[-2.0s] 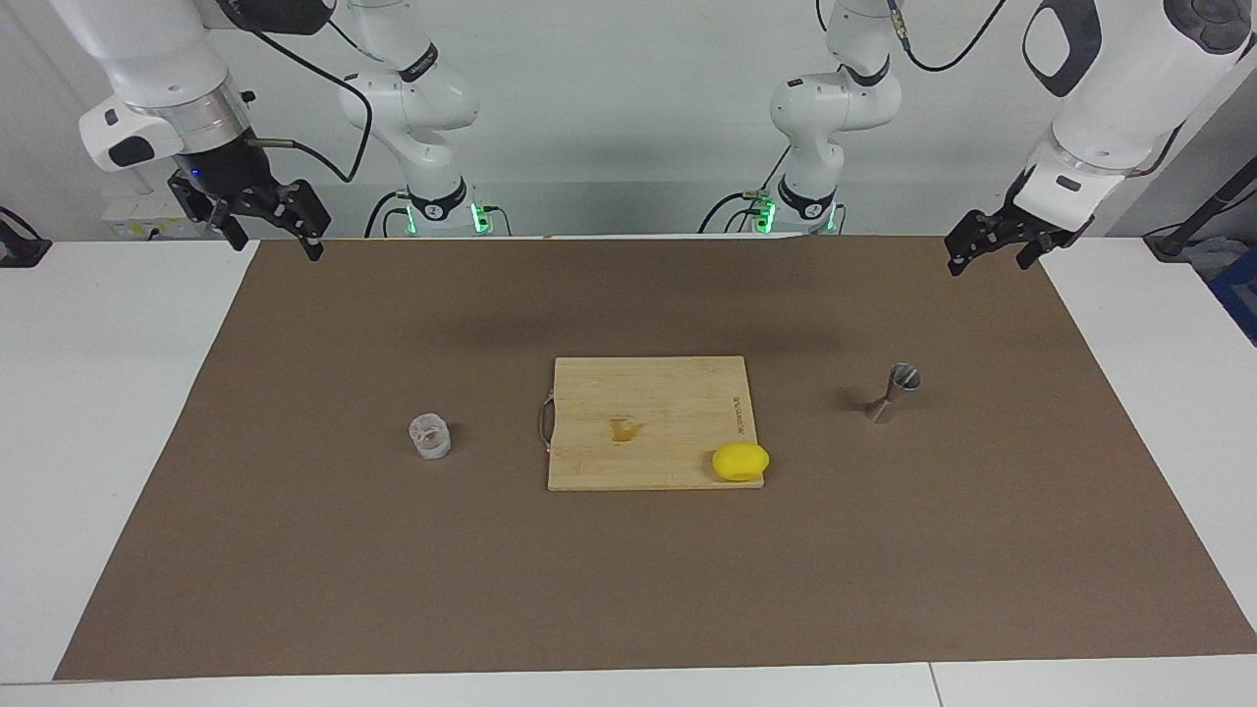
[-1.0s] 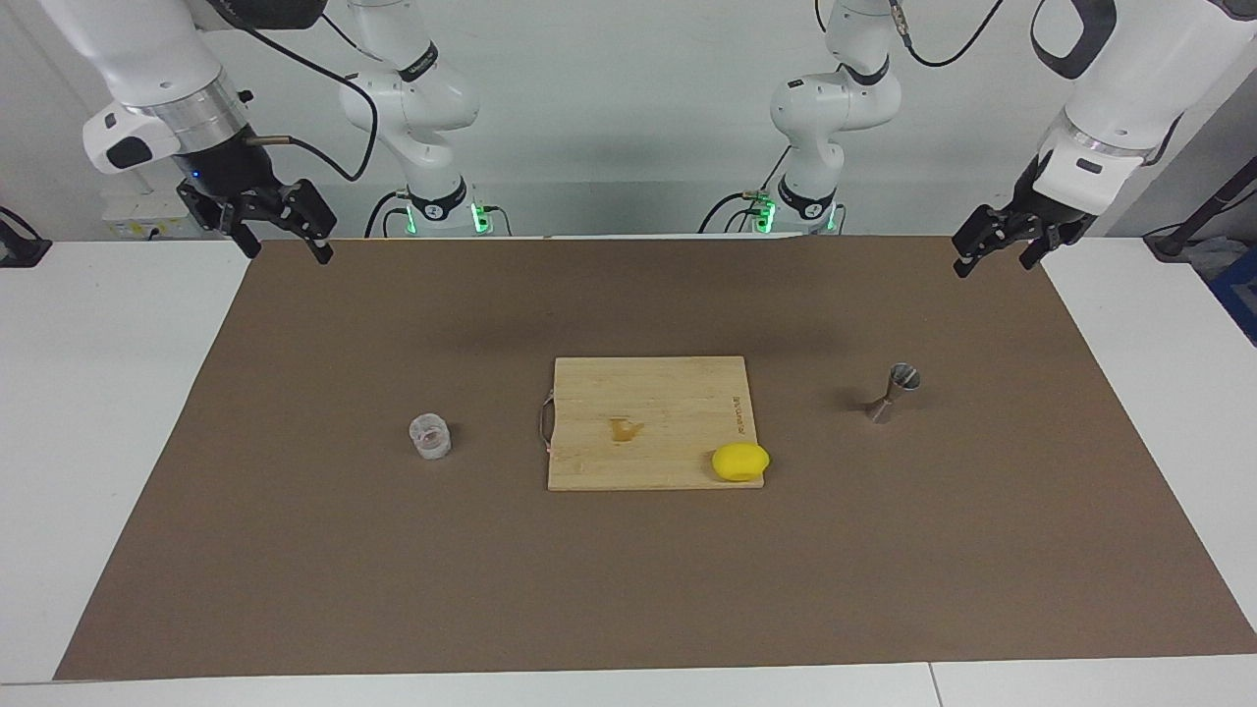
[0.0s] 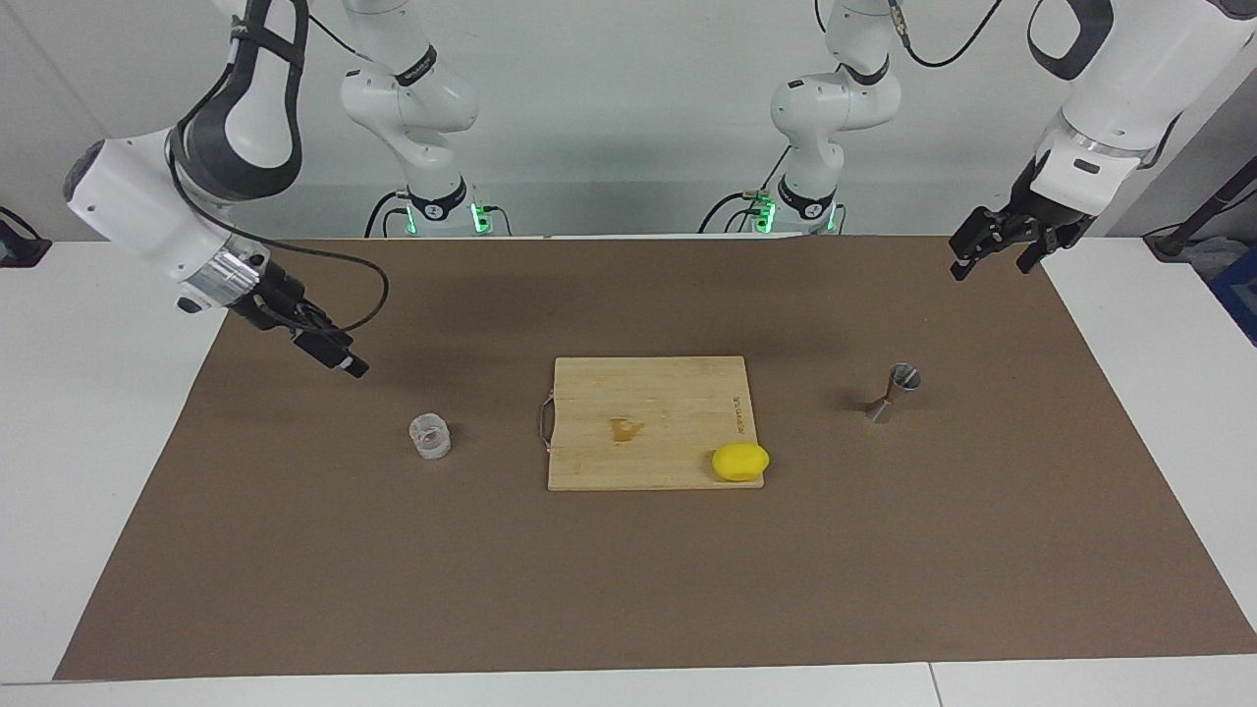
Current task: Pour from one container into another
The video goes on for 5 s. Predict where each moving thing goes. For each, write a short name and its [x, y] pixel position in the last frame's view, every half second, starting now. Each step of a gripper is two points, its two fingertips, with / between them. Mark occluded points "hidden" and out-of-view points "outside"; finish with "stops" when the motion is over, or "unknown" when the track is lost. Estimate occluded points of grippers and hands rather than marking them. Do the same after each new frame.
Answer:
robot's left gripper: [962, 274]/[1023, 267] [971, 273]/[1029, 270] [971, 286]/[1020, 297] [958, 309]/[1000, 330] [955, 335]/[997, 368] [948, 355]/[987, 398] [926, 332]/[951, 384] [901, 315]/[919, 367] [907, 330]/[932, 379] [900, 349]/[928, 396] [885, 353]/[911, 400]
robot's right gripper: [354, 356]/[359, 384] [380, 362]/[362, 404] [389, 365]/[375, 413] [392, 386]/[376, 435] [406, 402]/[389, 452] [423, 415]/[407, 466] [431, 419]/[416, 470] [437, 422]/[424, 468] [440, 430]/[430, 463] [433, 437]/[424, 465] [414, 430]/[401, 459]

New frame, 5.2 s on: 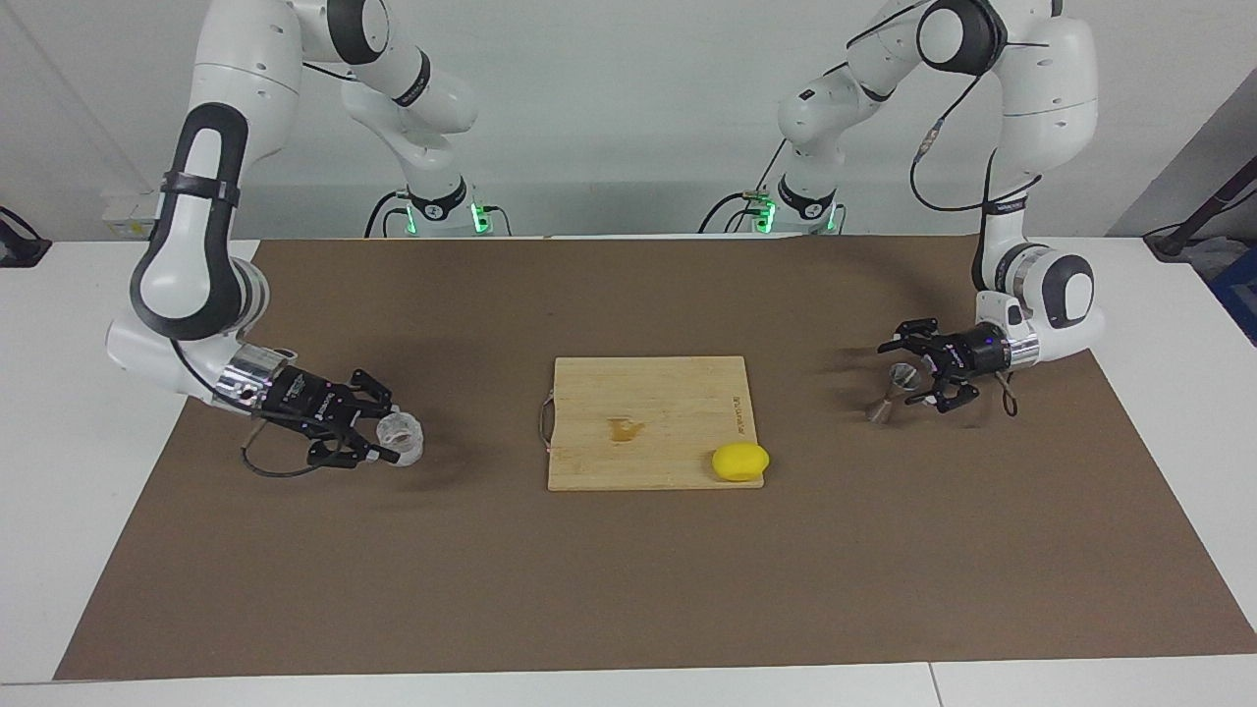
small clear cup: [401, 438] [409, 440] [420, 427] [427, 407] stops
metal jigger: [894, 393] [894, 393] [894, 393] [894, 393] [893, 393] [892, 393] [892, 394] [893, 395] [894, 395] [873, 393] [841, 391]
robot's left gripper: [883, 352]/[909, 399] [881, 348]/[906, 395] [887, 349]/[913, 396] [888, 351]/[912, 394] [893, 356]/[914, 391] [895, 360]/[912, 389] [898, 363]/[913, 388] [898, 363]/[914, 388] [898, 363]/[913, 388] [886, 361]/[901, 387] [849, 355]/[860, 382]
robot's right gripper: [414, 427]/[400, 456] [422, 430]/[407, 460] [432, 422]/[417, 451] [443, 392]/[429, 421] stops

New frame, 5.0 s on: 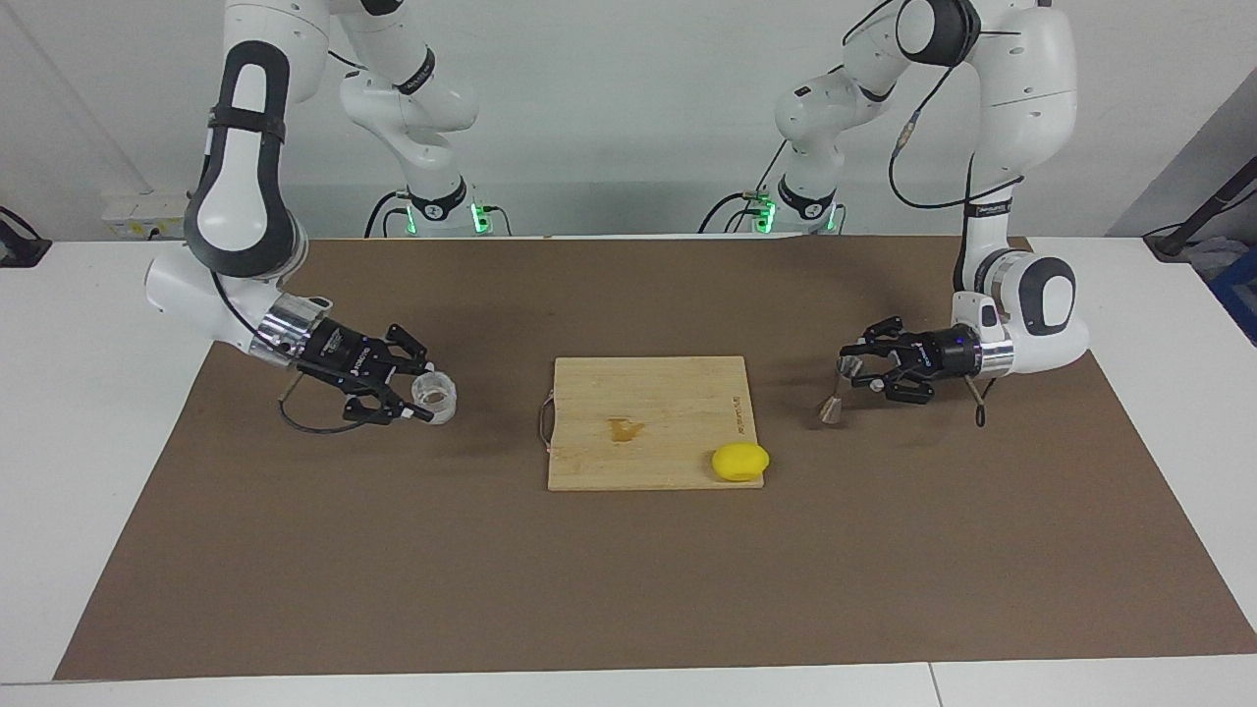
small clear cup: [432, 399] [432, 399] [431, 399] [430, 399] [430, 399] [430, 399] [442, 395] [461, 388] [493, 375] [505, 369] [524, 359]
metal jigger: [841, 391] [807, 385] [746, 384] [656, 381] [615, 378] [620, 385] stops
robot's left gripper: [848, 355]/[859, 382] [805, 346]/[815, 374] [730, 348]/[739, 377] [651, 350]/[661, 380] [603, 346]/[615, 373] [611, 355]/[624, 381] [613, 360]/[626, 385] [611, 359]/[624, 385] [614, 360]/[630, 391] [630, 360]/[657, 406] [667, 366]/[694, 411]
robot's right gripper: [448, 387]/[434, 417] [448, 387]/[434, 417] [447, 387]/[433, 416] [444, 387]/[431, 417] [444, 387]/[431, 416] [444, 387]/[431, 416] [447, 386]/[434, 416] [472, 379]/[462, 408] [502, 366]/[496, 394] [511, 359]/[506, 388] [538, 346]/[536, 374]

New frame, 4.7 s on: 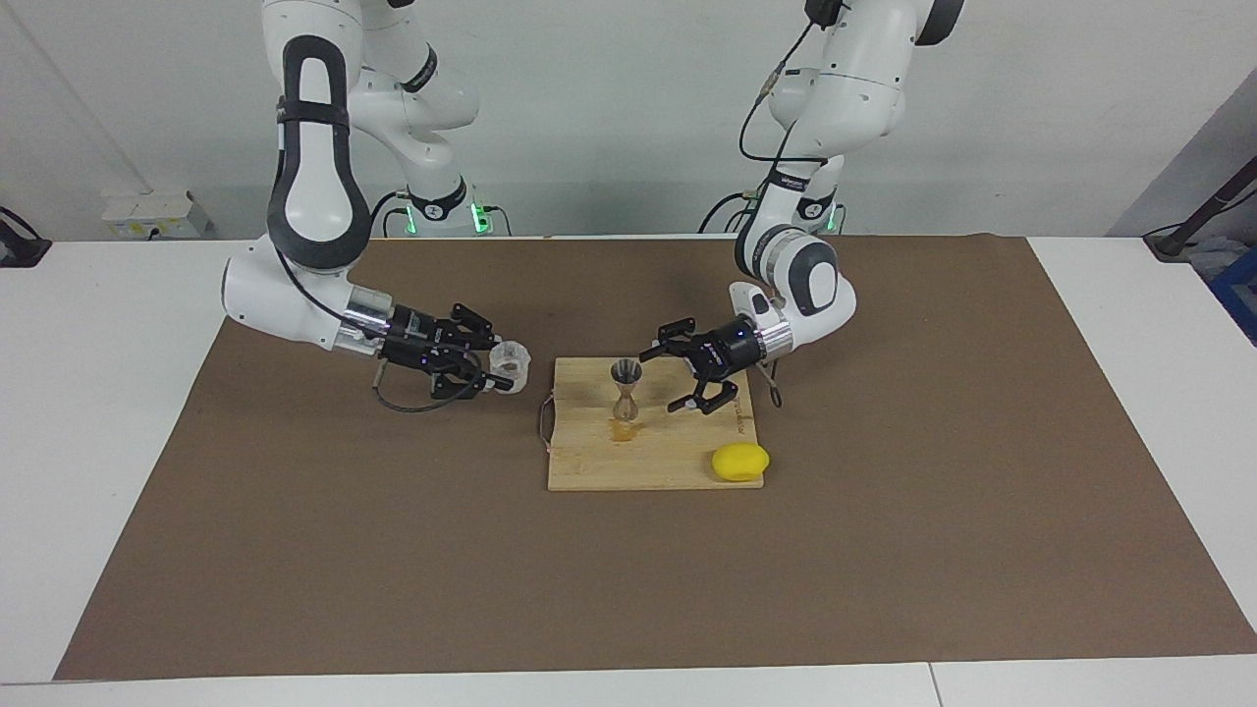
small clear cup: [509, 367] [538, 353] [568, 338] [572, 345] [581, 348] [592, 351] stops
robot's left gripper: [641, 363]/[669, 409] [698, 364]/[726, 409] [765, 346]/[790, 389] [821, 307]/[836, 349] [857, 288]/[863, 330] [894, 286]/[896, 329] [934, 301]/[939, 345] [966, 296]/[982, 344] [984, 286]/[1013, 336] [973, 276]/[1019, 320] [983, 244]/[1045, 276]
robot's right gripper: [515, 357]/[511, 386] [554, 335]/[555, 362] [572, 329]/[575, 355] [576, 336]/[577, 363] [586, 341]/[586, 368] [596, 346]/[597, 372] [594, 348]/[596, 375] [601, 351]/[602, 378] [595, 355]/[597, 382] [588, 355]/[589, 382] [595, 348]/[598, 375]

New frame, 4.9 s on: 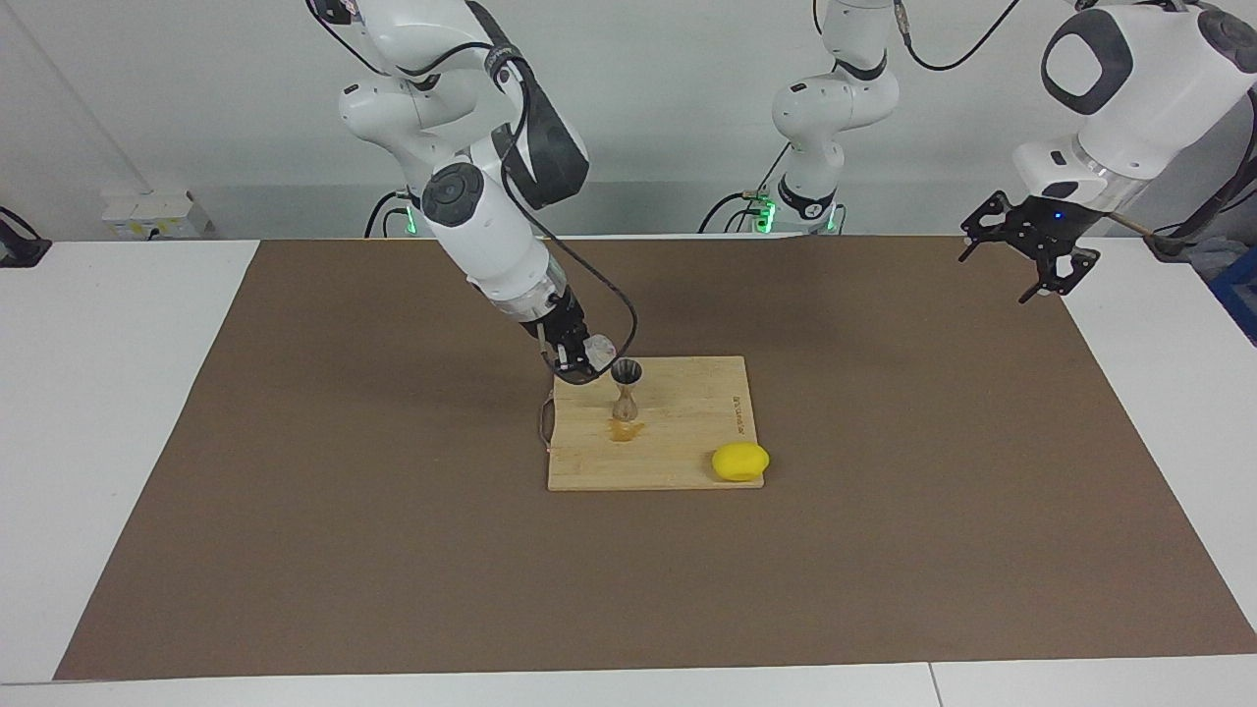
robot's left gripper: [978, 249]/[1038, 283] [979, 239]/[1048, 254] [957, 257]/[1023, 260] [963, 259]/[1026, 258] [958, 258]/[1022, 257] [954, 265]/[1016, 265] [946, 295]/[1006, 294] [959, 272]/[1021, 270] [965, 255]/[1027, 252] [975, 261]/[1037, 256] [983, 261]/[1046, 255]

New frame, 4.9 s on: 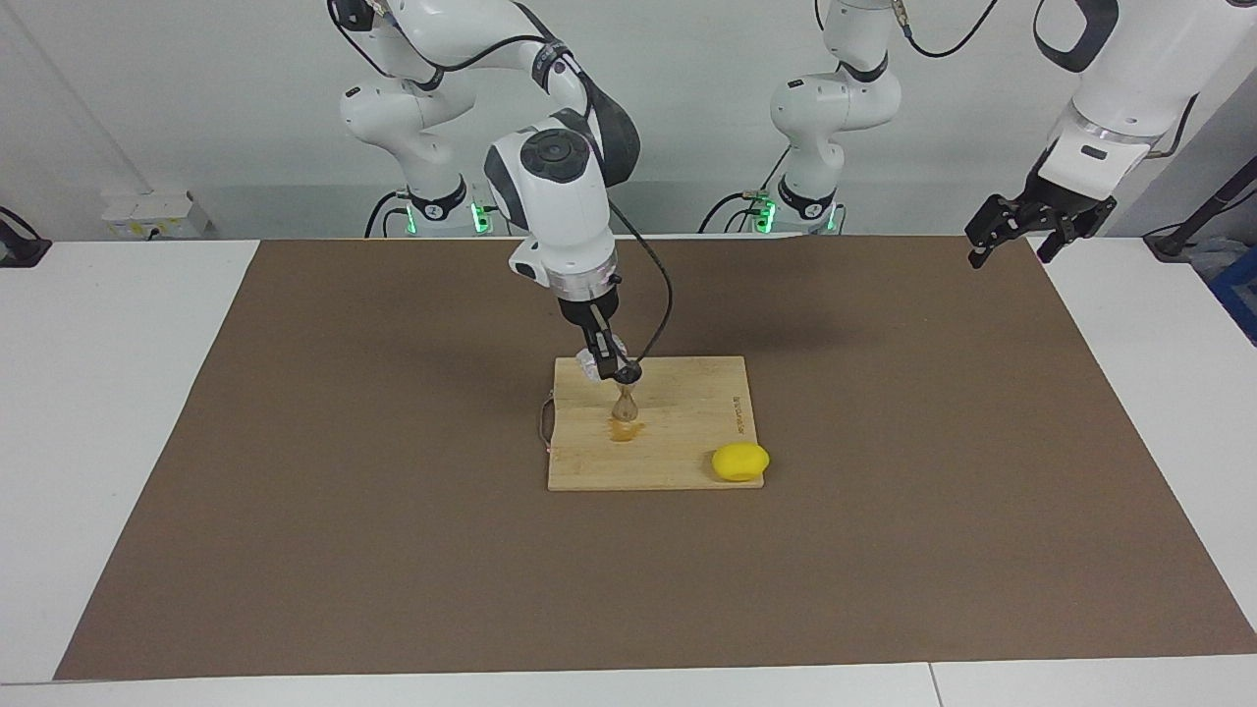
small clear cup: [601, 357] [608, 356] [597, 357] [487, 385] [467, 400] [448, 414] [441, 424] stops
robot's left gripper: [979, 262]/[1043, 256] [987, 259]/[1050, 253] [986, 259]/[1049, 253] [984, 259]/[1047, 253] [984, 259]/[1047, 253] [984, 259]/[1047, 253] [984, 259]/[1047, 253] [983, 259]/[1047, 254] [951, 260]/[1017, 258] stops
robot's right gripper: [599, 352]/[607, 376] [604, 351]/[610, 376] [582, 356]/[585, 383] [495, 376]/[491, 404] [426, 391]/[414, 419] [440, 410]/[429, 437] [453, 415]/[444, 440] [456, 420]/[444, 445] [455, 422]/[443, 447] [452, 424]/[441, 448] [447, 406]/[429, 450]

